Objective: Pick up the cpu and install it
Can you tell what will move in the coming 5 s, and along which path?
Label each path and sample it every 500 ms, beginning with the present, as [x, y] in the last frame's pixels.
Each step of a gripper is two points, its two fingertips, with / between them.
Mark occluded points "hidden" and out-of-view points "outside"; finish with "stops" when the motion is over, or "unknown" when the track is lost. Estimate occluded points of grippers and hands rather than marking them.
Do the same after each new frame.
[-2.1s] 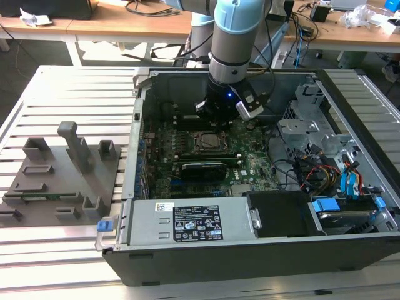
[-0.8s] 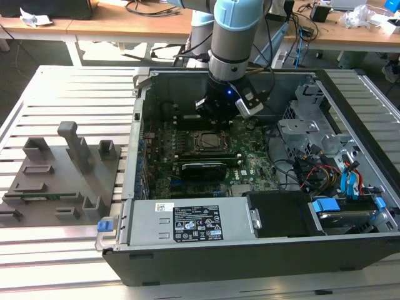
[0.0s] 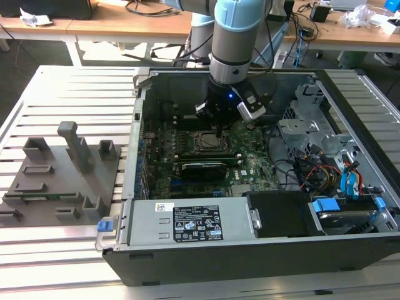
gripper: [218, 134]/[217, 134] [219, 139]/[218, 139] [220, 136]/[219, 136] [220, 133]/[220, 133] [221, 129]/[221, 129] [222, 125]/[221, 125] [222, 125]/[221, 125] [222, 125]/[221, 125] [222, 125]/[221, 125] [222, 127]/[222, 127] [223, 130]/[222, 130]

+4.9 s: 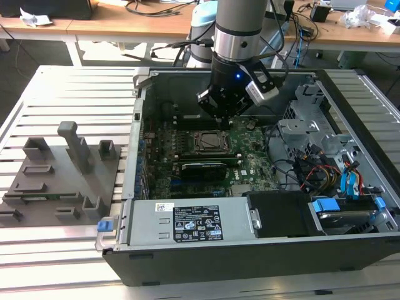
gripper: [223, 129]/[222, 129] [223, 131]/[223, 131] [223, 133]/[223, 133] [224, 135]/[223, 135] [224, 138]/[224, 138] [223, 140]/[223, 140] [222, 135]/[222, 135] [221, 135]/[220, 135] [217, 141]/[217, 141] [215, 144]/[214, 144] [210, 143]/[210, 144]

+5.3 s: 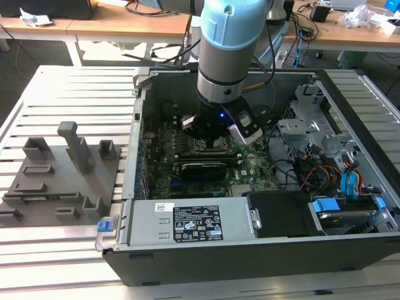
gripper: [209, 145]/[209, 145] [207, 147]/[207, 147] [204, 148]/[204, 148] [203, 148]/[203, 148] [201, 148]/[201, 148] [199, 149]/[199, 149] [196, 149]/[196, 149] [195, 151]/[194, 151] stops

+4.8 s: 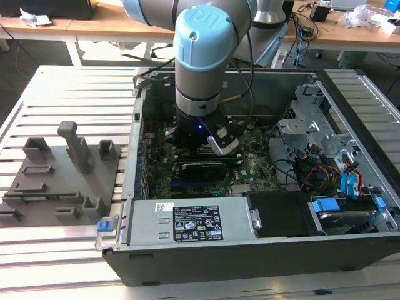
gripper: [193, 152]/[192, 152] [192, 152]/[192, 152] [193, 152]/[192, 152] [193, 152]/[193, 152] [196, 151]/[196, 151] [201, 151]/[201, 151] [206, 150]/[206, 150] [212, 149]/[212, 149] [214, 147]/[214, 147] [214, 144]/[214, 144] [215, 143]/[214, 143]

